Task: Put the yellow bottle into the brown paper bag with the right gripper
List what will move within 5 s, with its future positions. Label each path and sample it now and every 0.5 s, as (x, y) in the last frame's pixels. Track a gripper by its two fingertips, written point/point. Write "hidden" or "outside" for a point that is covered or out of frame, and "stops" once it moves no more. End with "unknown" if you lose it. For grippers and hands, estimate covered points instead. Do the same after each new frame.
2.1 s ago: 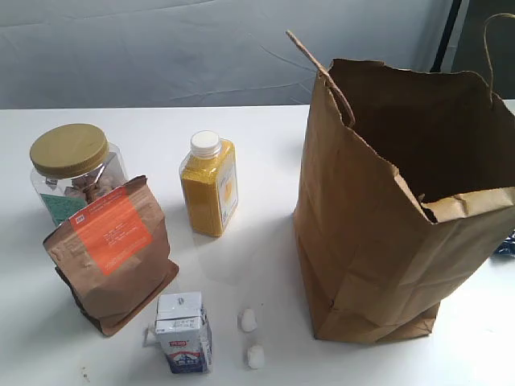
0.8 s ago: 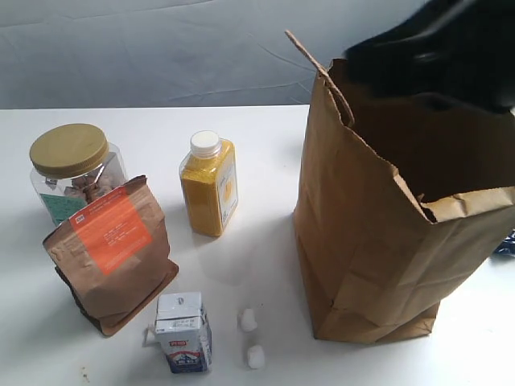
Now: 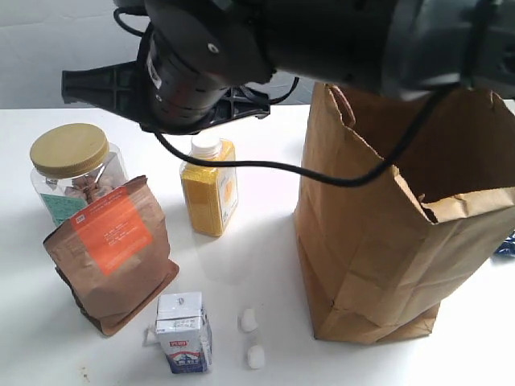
yellow bottle with white cap: (208, 185) (208, 185) (210, 185) (215, 186) (203, 172) (254, 186) (352, 223) (476, 182) hidden (496, 49) (457, 87)
robot's right gripper: (157, 126)/(159, 126) (147, 137)/(217, 153) (167, 150)/(227, 163) (197, 163)/(236, 171) (192, 157)/(234, 157) (150, 157)/(206, 138) (296, 221)/(368, 191) outside outside outside (422, 37)/(488, 26)

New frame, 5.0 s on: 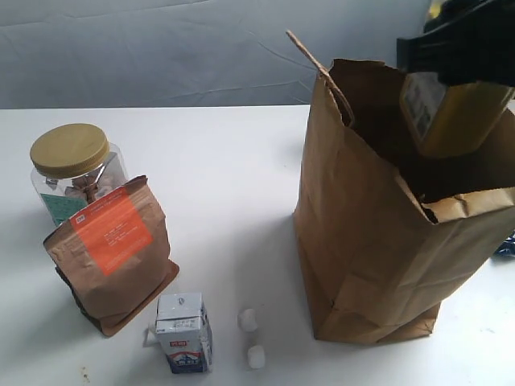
yellow bottle with white cap: (457, 87) (400, 138) (402, 150) (373, 179) (380, 195) stops
brown paper bag with handles: (401, 201) (396, 202) (398, 201) (387, 183) (391, 190) stops
robot's right gripper: (422, 37)/(488, 26) (361, 120)/(412, 110) (364, 124)/(420, 119) (385, 79)/(443, 78) (505, 8)/(505, 8) outside outside outside stops

